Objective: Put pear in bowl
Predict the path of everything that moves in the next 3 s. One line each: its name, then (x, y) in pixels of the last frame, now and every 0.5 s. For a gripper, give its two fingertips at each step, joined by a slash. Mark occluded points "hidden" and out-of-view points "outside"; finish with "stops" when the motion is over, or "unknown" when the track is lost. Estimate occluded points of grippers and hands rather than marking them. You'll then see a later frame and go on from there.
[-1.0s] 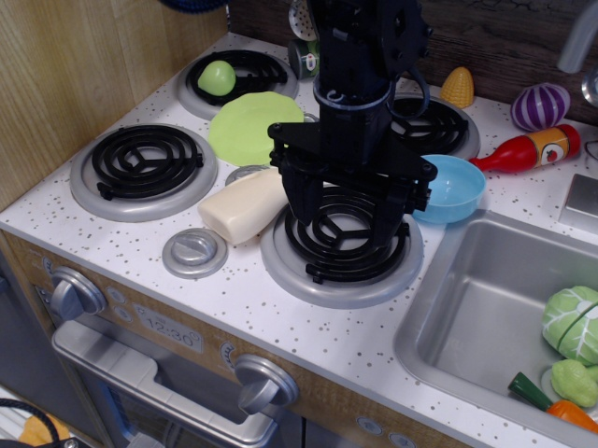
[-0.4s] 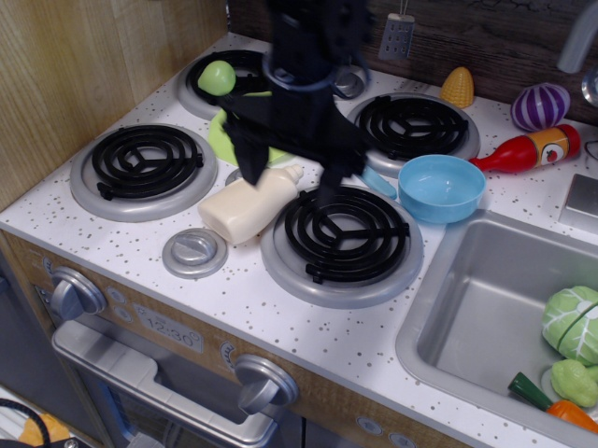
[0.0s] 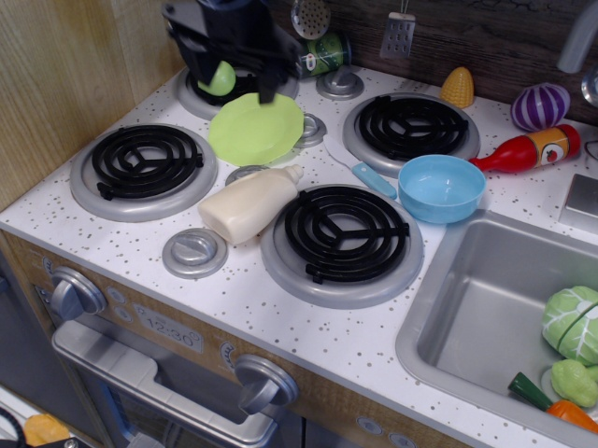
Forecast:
green toy pear: (217, 78) (217, 78) (217, 78) (217, 79) (219, 79) (302, 98) (406, 139)
black gripper: (206, 82)/(266, 102) (196, 64)/(244, 83) (201, 65)/(242, 85) (200, 76)/(238, 95) (201, 82)/(237, 100) (281, 102)/(322, 120) (381, 147)/(431, 163)

